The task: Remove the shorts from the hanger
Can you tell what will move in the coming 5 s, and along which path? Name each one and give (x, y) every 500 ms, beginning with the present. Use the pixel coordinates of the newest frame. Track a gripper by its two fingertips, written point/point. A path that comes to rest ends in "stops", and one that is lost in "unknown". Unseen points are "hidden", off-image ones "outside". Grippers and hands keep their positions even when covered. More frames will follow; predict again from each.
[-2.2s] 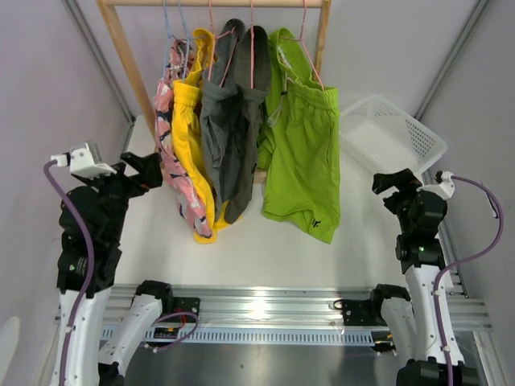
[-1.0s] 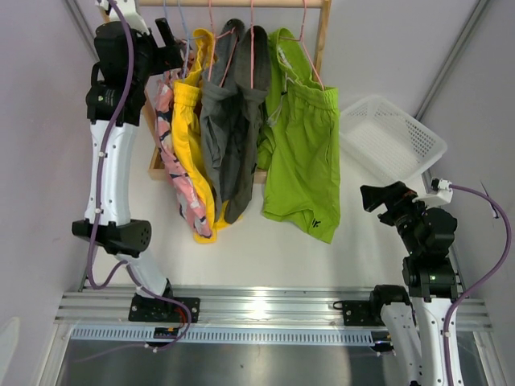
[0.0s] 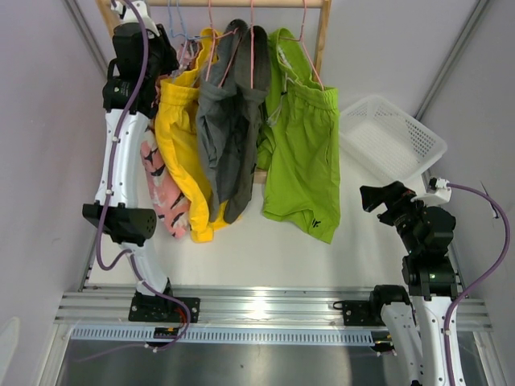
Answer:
pink patterned shorts: (167, 145) (150, 133) (143, 150) (139, 169) (135, 174) (134, 173) (143, 201) (164, 252) (201, 258) (313, 243) (368, 150)
light blue wire hanger: (171, 60) (148, 49) (135, 63) (111, 81) (97, 87) (97, 89) (107, 138) (129, 221) (144, 243) (178, 267) (185, 267)
robot's left gripper: (163, 54)/(175, 52) (120, 20)/(133, 15) (116, 50)/(129, 44) (81, 69)/(92, 58) (69, 80)/(79, 68) (72, 80)/(81, 69) (57, 73)/(66, 61) (47, 48)/(47, 48) (146, 146)/(150, 145) (155, 185)/(175, 181) (163, 200)/(185, 197)
robot's right gripper: (363, 187)/(384, 197) (362, 179)/(384, 188) (326, 181)/(342, 176) (178, 215)/(203, 188) (114, 227)/(143, 199) (105, 217)/(106, 216) (112, 283)/(112, 283) (132, 302)/(132, 302) (241, 264)/(241, 264) (324, 195)/(324, 195) (420, 26)/(420, 26)

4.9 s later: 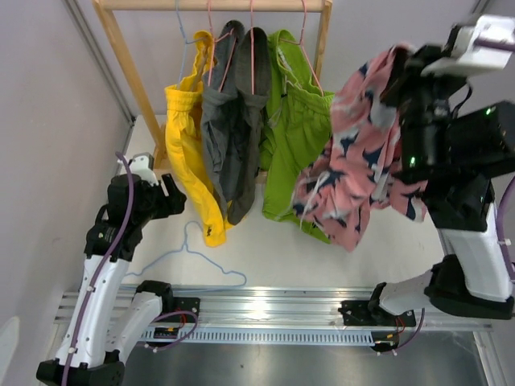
pink patterned shorts: (366, 157) (382, 121) (404, 126) (395, 133) stops
light blue wire hanger: (185, 267) (185, 267) (185, 267) (185, 267) (185, 267) (185, 267) (185, 267) (185, 267) (180, 257) (152, 190) (154, 178)
robot's left gripper: (163, 200)/(185, 196) (173, 206)/(192, 204) (180, 212)/(199, 209) (178, 227)/(199, 221) (172, 222)/(193, 215) (175, 220)/(190, 217) (178, 232)/(193, 229) (186, 232)/(187, 232) (174, 225)/(174, 225) (123, 148)/(123, 148) (131, 151)/(131, 151)
robot's right gripper: (405, 46)/(405, 46) outside (463, 9)/(463, 9) (376, 93)/(397, 105) (396, 100)/(417, 115) (390, 132)/(412, 144) (385, 143)/(407, 155) (378, 155)/(398, 168) (376, 157)/(395, 169) (373, 154)/(391, 165) (346, 161)/(359, 148)

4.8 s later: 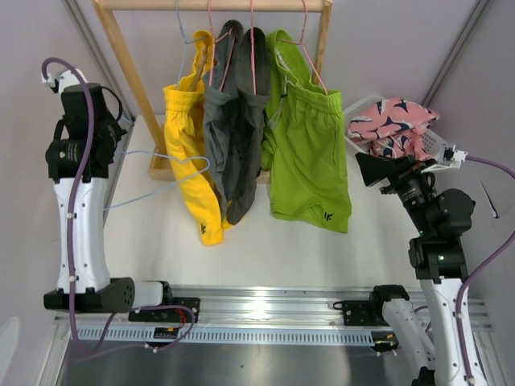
light blue wire hanger: (143, 170) (169, 188) (189, 203) (194, 210) (198, 215) (213, 210) (248, 207) (259, 208) (237, 197) (226, 187) (222, 186)
robot's left gripper: (106, 129)/(106, 129) (151, 149)/(151, 149) (166, 154)/(166, 154) (173, 161)/(173, 161) (176, 162)/(176, 162) (173, 161)/(196, 169) (207, 159)/(207, 182) (211, 160)/(192, 180) (211, 179)/(199, 207) (209, 182)/(206, 192) (202, 168)/(206, 179)
robot's right gripper: (359, 153)/(378, 155) (285, 177)/(286, 174) (180, 226)/(201, 197) (181, 212)/(205, 184) (191, 220)/(200, 210) (193, 220)/(201, 209) (269, 215)/(267, 198) (255, 219)/(253, 210) (245, 200)/(239, 190) (224, 195)/(217, 187) (225, 179)/(221, 174)

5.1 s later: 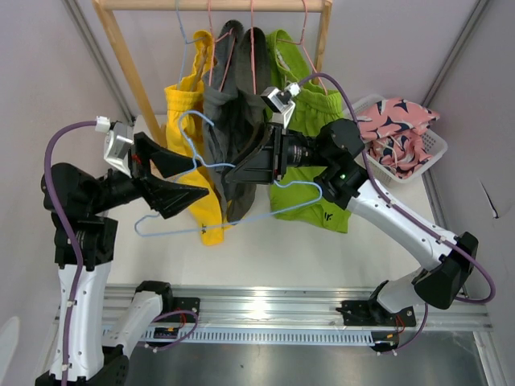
light blue wire hanger: (221, 187) (224, 185) (217, 178) (190, 151) (94, 108) (139, 96) (154, 76) (151, 72) stops
robot's left gripper: (201, 161)/(208, 186) (203, 163)/(204, 172) (204, 168)/(204, 168) (169, 142)/(169, 142) (83, 101)/(83, 101) (134, 73)/(134, 73) (149, 43)/(149, 43) (152, 45)/(152, 45) (131, 63)/(159, 59) (150, 46)/(176, 47) (181, 67)/(202, 68)
robot's right gripper: (226, 177)/(222, 172) (228, 168)/(223, 166) (229, 171)/(223, 169) (278, 138)/(283, 138) (333, 162)/(351, 153) (327, 178)/(345, 172) (319, 190)/(335, 187) (317, 191)/(333, 187) (319, 192)/(334, 188) (321, 193)/(336, 189) (321, 195)/(337, 192)

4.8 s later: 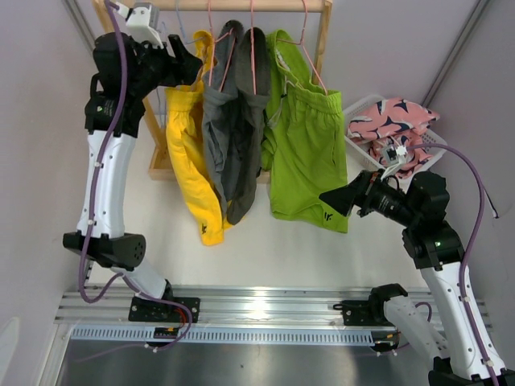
yellow shorts: (196, 141) (198, 141) (198, 141) (195, 141) (194, 142) (199, 150) (204, 158) (206, 172) (217, 235) (275, 302) (380, 164)
light blue wire hanger: (188, 63) (190, 63) (190, 62) (187, 60) (182, 61) (178, 71) (174, 81) (165, 84) (169, 69) (185, 58) (188, 59)
robot's left gripper: (177, 60)/(201, 61) (192, 72)/(195, 72) (191, 67)/(191, 67) (188, 64)/(188, 64) (183, 66)/(183, 66) (179, 67)/(179, 67) (175, 73)/(175, 73) (156, 89)/(156, 89) (166, 54)/(166, 54) (187, 56)/(187, 56) (176, 65)/(196, 64)
robot's right gripper: (321, 195)/(337, 191) (321, 195)/(337, 192) (302, 190)/(317, 181) (183, 179)/(211, 162) (173, 167)/(197, 157) (189, 202)/(190, 202) (203, 219)/(204, 219) (209, 127)/(209, 127) (213, 273)/(214, 273) (281, 235)/(281, 235) (466, 32)/(466, 32)

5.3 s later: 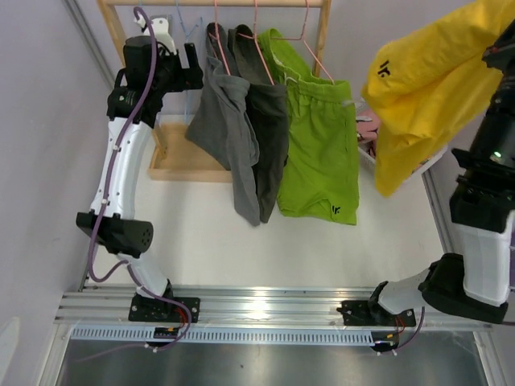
yellow shorts: (435, 84) (450, 132) (388, 121) (386, 129) stops
grey shorts: (225, 125) (225, 125) (225, 125) (225, 125) (224, 124) (221, 121) (217, 112) (202, 111) (200, 127) (195, 146) (214, 159)
pink wire hanger: (222, 56) (222, 56) (222, 56) (222, 56) (221, 56) (219, 55) (207, 42) (195, 42) (188, 55) (184, 74) (186, 87)
robot's left gripper: (169, 75)/(201, 73) (164, 80)/(196, 79) (174, 77)/(207, 77) (196, 57)/(229, 57) (210, 66)/(229, 65) (220, 64)/(220, 64) (206, 46)/(206, 46) (195, 47)/(195, 47) (186, 58)/(186, 58) (186, 71)/(186, 71) (187, 76)/(187, 76)
robot's right gripper: outside outside (404, 32)/(429, 46) (399, 116)/(426, 134) (413, 136)/(441, 154) (403, 141)/(431, 156) (352, 115)/(383, 111) (180, 169)/(213, 148) (177, 156)/(179, 155) (178, 220)/(178, 220) (192, 236)/(192, 236)

